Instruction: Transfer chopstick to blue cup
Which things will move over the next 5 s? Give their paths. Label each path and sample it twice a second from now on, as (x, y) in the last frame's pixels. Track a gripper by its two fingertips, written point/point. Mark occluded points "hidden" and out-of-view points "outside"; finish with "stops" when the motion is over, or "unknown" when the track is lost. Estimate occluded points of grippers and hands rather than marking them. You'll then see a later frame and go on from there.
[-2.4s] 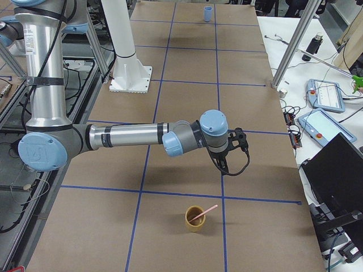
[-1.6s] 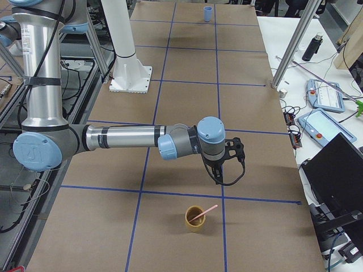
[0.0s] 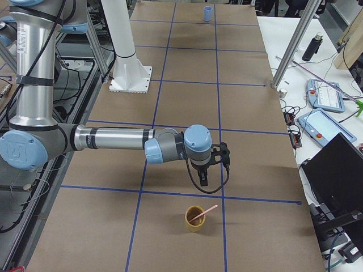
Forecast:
blue cup: (208, 14) (208, 14) (208, 14) (208, 14) (208, 14) (209, 14) (211, 15) (214, 15) (213, 37) (212, 56) (211, 63)
robot's left gripper: outside/(206, 3) (211, 1)/(211, 5) (211, 3)/(211, 7) (209, 5)/(209, 9) (208, 5)/(208, 10) (207, 8)/(208, 11) (210, 12)/(210, 12) (213, 12)/(213, 12) (210, 35)/(210, 35) (211, 54)/(211, 54) (212, 66)/(212, 66)

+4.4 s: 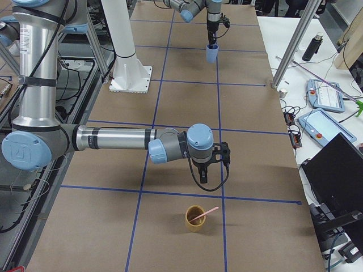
blue cup: (212, 54) (211, 61) (211, 68) (210, 75) stops
robot's left gripper: (210, 50)/(210, 50) (212, 64)/(212, 64) (211, 68)/(211, 69) (209, 70)/(209, 70) (207, 71)/(208, 73) (208, 56)/(210, 63) (208, 34)/(208, 40) (215, 15)/(214, 21) (217, 10)/(215, 16) stops
robot's right gripper: (202, 159)/(204, 179) (203, 158)/(205, 178) (203, 159)/(205, 178) (203, 158)/(205, 178) (203, 158)/(205, 177) (202, 158)/(204, 177) (202, 169)/(203, 188) (200, 189)/(200, 209) (212, 198)/(214, 218) (217, 199)/(219, 217) (216, 204)/(216, 210)

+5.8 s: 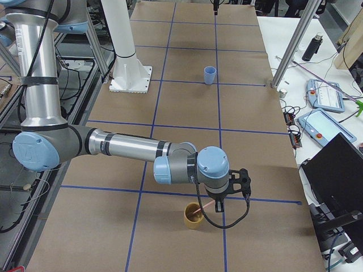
pink chopstick: (205, 206) (208, 196) (216, 184) (229, 151) (237, 103) (226, 71) (222, 66) (220, 63) (217, 61) (215, 63) (213, 67)
robot's left gripper: (218, 10)/(216, 16) (218, 10)/(216, 16) (218, 9)/(216, 16) (220, 2)/(217, 8) (219, 2)/(216, 9) (218, 6)/(215, 12) stops
robot's right gripper: (220, 200)/(220, 202) (224, 189)/(224, 192) (229, 173)/(229, 175) (248, 141)/(248, 143) (247, 95)/(247, 96) (238, 61)/(238, 62) (233, 44)/(233, 45) (229, 45)/(229, 46) (226, 52)/(226, 53) (223, 55)/(222, 56) (222, 59)/(222, 60)

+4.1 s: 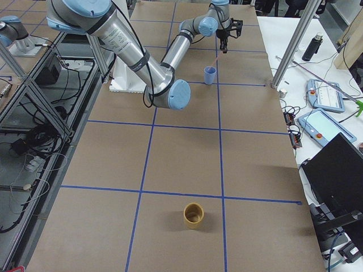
pink chopstick: (216, 61) (215, 64) (213, 67) (214, 70) hidden hidden hidden (214, 71) stops
robot's left gripper: (218, 7)/(216, 13) (218, 7)/(216, 13) (218, 7)/(216, 13) (219, 7)/(216, 13) (219, 7)/(216, 13) (219, 7)/(216, 13) (217, 7)/(215, 13) (215, 6)/(213, 12) (215, 4)/(214, 9) (214, 1)/(213, 5) outside/(215, 2)
robot's right gripper: (225, 53)/(225, 54) (222, 56)/(222, 57) (222, 59)/(222, 60) (222, 56)/(221, 62) (226, 59)/(223, 71) (226, 95)/(226, 108) (220, 129)/(222, 145) (217, 145)/(220, 163) (216, 149)/(219, 167) (211, 156)/(213, 174) (211, 155)/(212, 173)

